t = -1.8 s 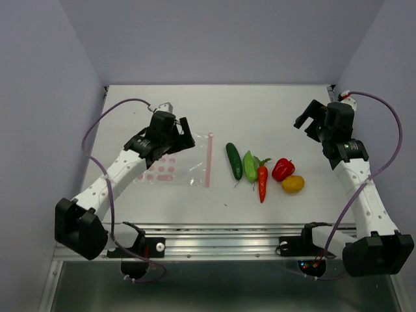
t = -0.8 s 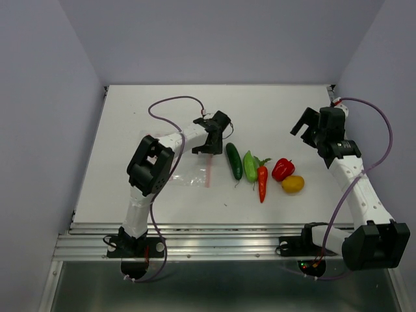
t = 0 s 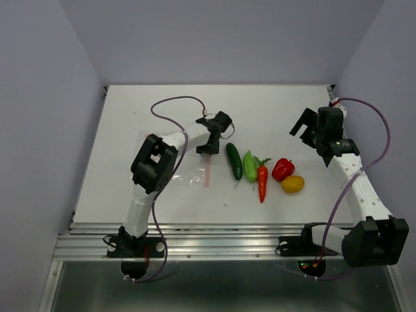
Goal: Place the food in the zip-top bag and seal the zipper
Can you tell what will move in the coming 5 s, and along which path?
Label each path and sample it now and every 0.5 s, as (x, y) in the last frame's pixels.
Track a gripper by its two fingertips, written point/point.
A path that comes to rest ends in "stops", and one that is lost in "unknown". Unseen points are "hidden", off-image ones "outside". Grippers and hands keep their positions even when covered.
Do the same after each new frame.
clear zip-top bag with pink dots: (172, 159) (168, 158) (173, 157) (191, 146) (194, 145) (195, 145) (196, 146) (199, 147) (202, 147) stops
robot's left gripper: (201, 153)/(210, 154) (205, 153)/(205, 153) (205, 150)/(205, 150) (210, 130)/(210, 130) (210, 133)/(210, 133) (211, 133)/(211, 133) (211, 134)/(211, 134) (210, 135)/(218, 134) (209, 139)/(222, 138) (209, 143)/(217, 142) (200, 145)/(200, 145)
robot's right gripper: (294, 129)/(314, 140) (294, 129)/(314, 140) (286, 131)/(306, 140) (248, 138)/(265, 140) (216, 142)/(234, 139) (213, 140)/(232, 138) (221, 139)/(223, 138) (218, 139)/(218, 139) (219, 138)/(219, 138) (217, 137)/(217, 137) (238, 133)/(238, 133)

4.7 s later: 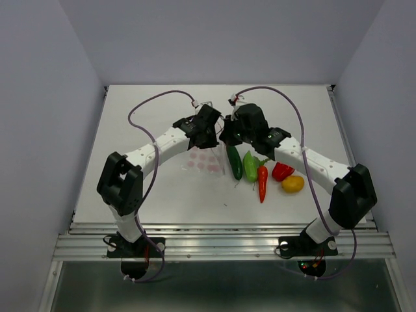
light green pea pod: (250, 167) (250, 167) (250, 167) (250, 167) (250, 167) (250, 167) (250, 167) (250, 168) (250, 166) (253, 161) (245, 147)
robot's left gripper: (211, 145)/(213, 145) (201, 137)/(201, 137) (204, 133)/(204, 133) (203, 143)/(203, 143) (205, 139)/(205, 139) (205, 138)/(205, 138) (205, 138)/(205, 138) (206, 139)/(206, 139) stops
robot's right gripper: (220, 136)/(220, 136) (243, 126)/(243, 126) (243, 125)/(243, 125) (240, 137)/(243, 137) (223, 128)/(242, 126) (247, 140)/(268, 141) (245, 156)/(259, 156) (243, 162)/(257, 162) (243, 167)/(255, 166) (247, 163)/(258, 163) (237, 122)/(247, 122)

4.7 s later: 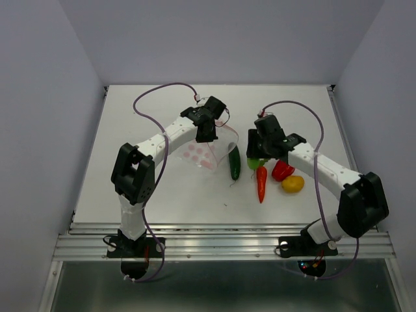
clear zip-top bag with pink dots: (208, 146) (208, 146) (209, 146) (208, 143) (208, 141) (208, 140) (209, 139) stops
light green pea pod: (254, 154) (241, 143) (229, 133) (225, 137) (221, 139) (214, 139) (212, 137) stops
dark green cucumber: (235, 161) (235, 161) (235, 161) (235, 161) (235, 161) (235, 161) (235, 161) (235, 161) (236, 160) (248, 139) (238, 116)
robot's left gripper: (207, 141)/(207, 141) (208, 141)/(208, 141) (209, 141)/(209, 141) (212, 137)/(212, 137) (213, 133)/(213, 133) (211, 133)/(211, 133) (207, 129)/(207, 129) stops
robot's right gripper: (248, 153)/(259, 153) (229, 116)/(240, 116) (220, 125)/(230, 124) (219, 138)/(229, 136) (218, 134)/(233, 131) (220, 130)/(241, 127) (243, 132)/(264, 136) (229, 155)/(248, 157) (232, 158)/(243, 159) (241, 141)/(250, 143) (247, 101)/(256, 102)

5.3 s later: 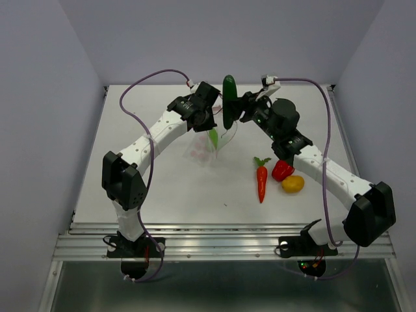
light green pea pod: (213, 136) (213, 138) (209, 142) (206, 143) stops
dark green cucumber: (229, 102) (223, 120) (222, 127) (213, 141) (211, 144) stops
red bell pepper: (283, 170) (283, 170) (283, 170) (283, 170) (283, 170) (283, 170) (283, 170) (278, 159) (271, 141) (264, 123) (247, 123)
robot's right gripper: (225, 100)/(234, 98) (219, 119)/(228, 116) (217, 128)/(229, 124) (216, 126)/(235, 122) (262, 119)/(283, 126) (277, 153)/(299, 162) (277, 160)/(297, 169) (275, 163)/(294, 171) (277, 162)/(292, 169) (260, 121)/(275, 122) (231, 115)/(243, 110)

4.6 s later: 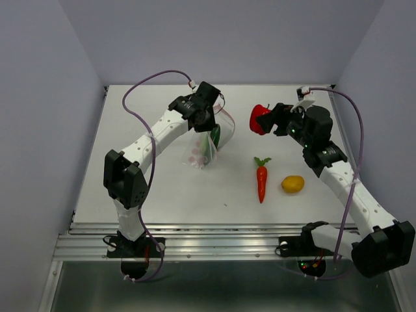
light green pea pod: (205, 144) (204, 144) (203, 144) (202, 144) (200, 144) stops
dark green cucumber: (212, 144) (210, 145) (209, 146) (208, 146) (208, 147) (207, 148) stops
red bell pepper: (261, 120) (244, 123) (227, 127) (220, 135) (214, 144) (214, 145) (214, 146) stops
yellow lemon: (292, 184) (292, 184) (292, 184) (292, 184) (292, 184) (292, 184) (292, 184) (293, 184) (293, 182) (283, 166) (244, 127)
robot's right gripper: (255, 118)/(268, 117) (228, 115)/(240, 111) (220, 124)/(233, 121) (217, 129)/(233, 125) (217, 129)/(235, 124) (236, 123)/(258, 124) (286, 149)/(307, 160) (289, 175)/(308, 187) (287, 179)/(302, 191) (280, 160)/(294, 169) (238, 121)/(250, 122)

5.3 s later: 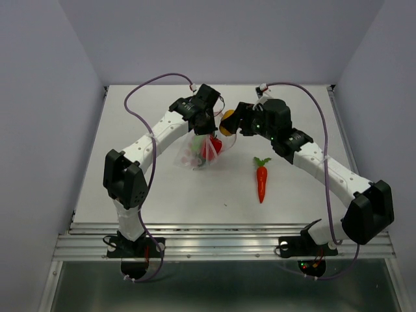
yellow lemon: (228, 123) (225, 134) (223, 141) (222, 142) (221, 141) (219, 142) (217, 146) stops
orange carrot with green leaves: (262, 179) (262, 179) (262, 179) (262, 179) (262, 179) (262, 179) (262, 179) (262, 176) (262, 130) (247, 108) (231, 105)
robot's right gripper: (221, 123)/(235, 123) (215, 132)/(231, 132) (215, 136)/(234, 135) (216, 131)/(237, 129) (257, 139)/(279, 143) (255, 161)/(274, 163) (256, 172)/(272, 173) (258, 169)/(267, 171) (261, 120)/(271, 121) (243, 101)/(251, 98) (226, 102)/(235, 97)

